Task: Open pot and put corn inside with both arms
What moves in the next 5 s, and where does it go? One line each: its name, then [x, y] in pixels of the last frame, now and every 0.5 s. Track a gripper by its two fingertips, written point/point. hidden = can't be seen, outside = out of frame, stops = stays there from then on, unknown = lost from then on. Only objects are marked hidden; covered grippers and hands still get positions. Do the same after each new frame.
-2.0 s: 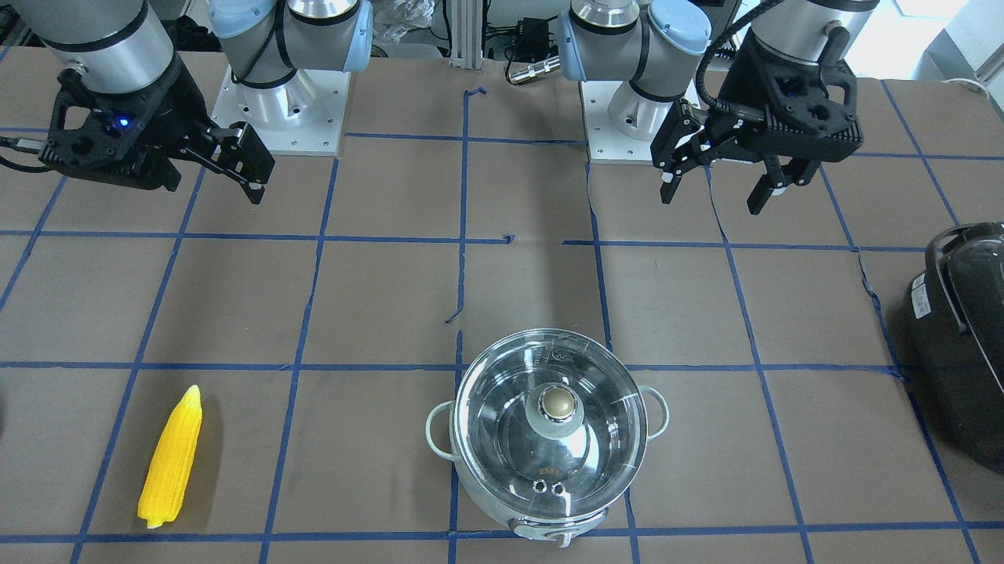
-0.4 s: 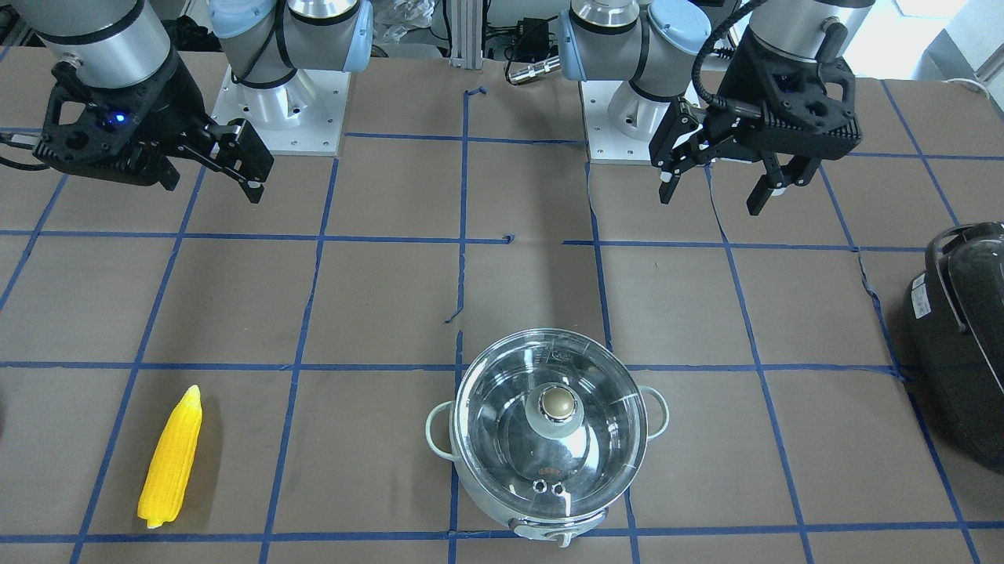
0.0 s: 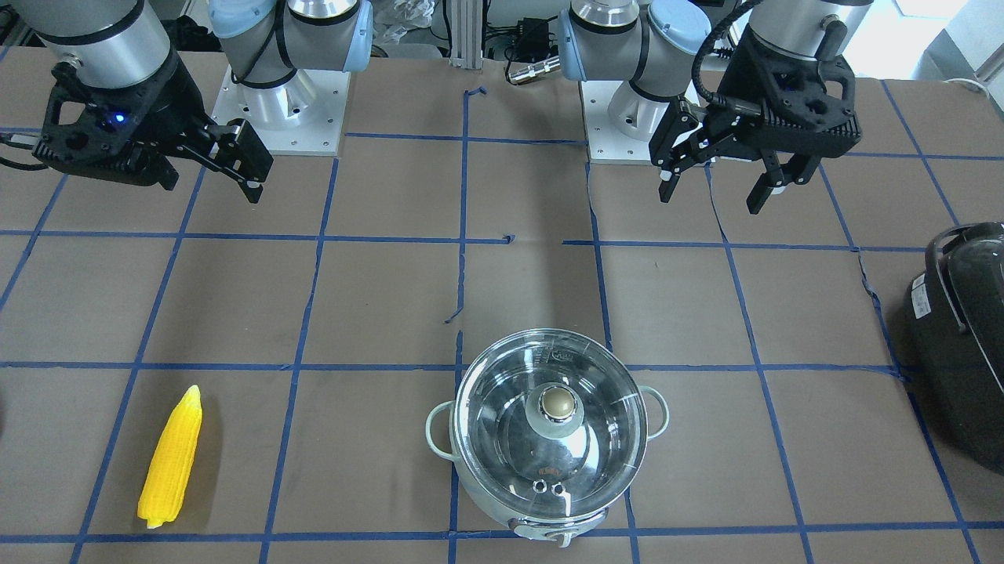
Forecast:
robot's right gripper: [256, 197]/[179, 185] [257, 201]/[180, 187] [253, 227]/[177, 214] [248, 277]/[172, 263] [213, 322]/[142, 306] [208, 375]/[141, 361] [200, 418]/[133, 407] [196, 446]/[131, 437] [203, 457]/[140, 449] [204, 456]/[142, 448] [194, 456]/[160, 451]

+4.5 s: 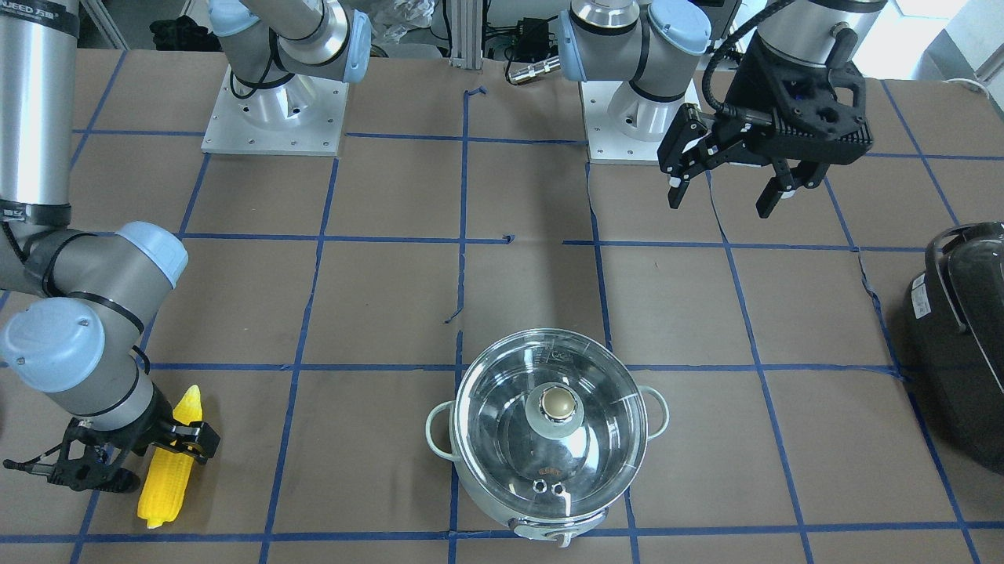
yellow corn cob: [173, 456] [156, 455] [139, 455] [153, 446] [178, 435] [202, 424] [219, 419] [233, 418] [252, 416] [270, 415] [376, 427]
glass lid with knob: [551, 420] [551, 420] [551, 420] [551, 420] [551, 420] [551, 420] [548, 420] [563, 419] [599, 417] [635, 415] [706, 401]
robot's left gripper: [756, 213]/[675, 204] [763, 210]/[682, 204] [766, 214]/[685, 208] [736, 272]/[660, 271] [625, 347]/[553, 349] [582, 399]/[511, 401] [574, 415]/[512, 416] [563, 417]/[524, 417] [569, 415]/[530, 414] [652, 410]/[612, 408] [791, 397]/[752, 390]
robot's right gripper: [204, 456]/[143, 448] [192, 456]/[161, 452] [165, 459]/[140, 455] [151, 425]/[124, 422] [191, 418]/[164, 415] [227, 414]/[199, 413] [242, 414]/[215, 413] [246, 412]/[219, 411] [267, 409]/[240, 407] [289, 408]/[262, 406] [375, 404]/[346, 401]

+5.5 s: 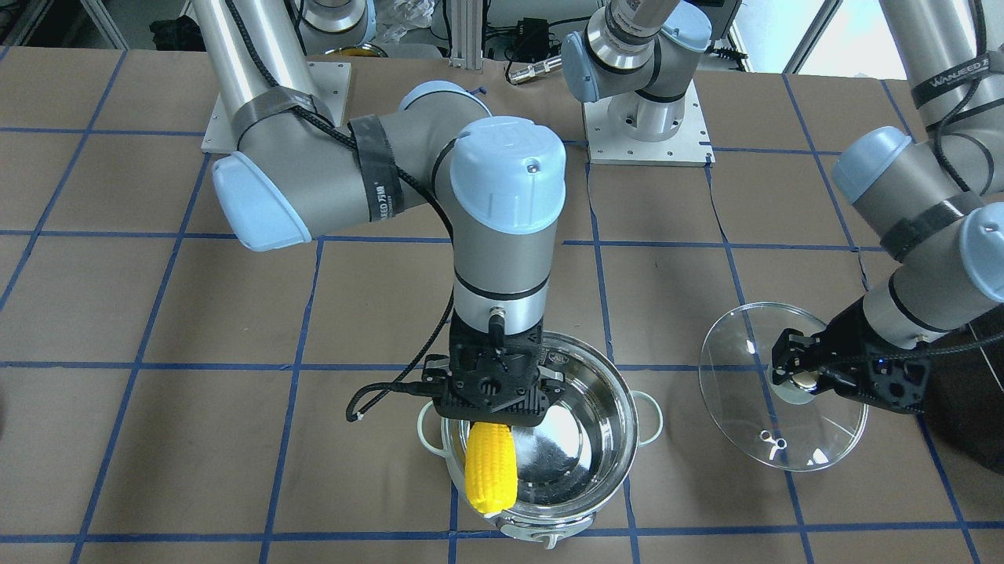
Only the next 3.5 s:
yellow corn cob: [491, 440] [509, 430] [527, 419] [532, 426] [533, 437] stops
glass lid with knob: [783, 385] [768, 392] [754, 399] stops
robot's left gripper: [809, 389]/[775, 380] [782, 398]/[752, 389] [786, 402]/[746, 390] [813, 391]/[753, 375] [819, 321]/[750, 307] [755, 239]/[673, 231] [686, 208]/[604, 203] [698, 212]/[617, 209]
robot's right gripper: [501, 429]/[472, 426] [545, 407]/[519, 407] [546, 394]/[513, 397] [568, 391]/[498, 401] [480, 369]/[399, 371] [311, 277]/[226, 267] [255, 209]/[173, 199] [255, 198]/[174, 188]

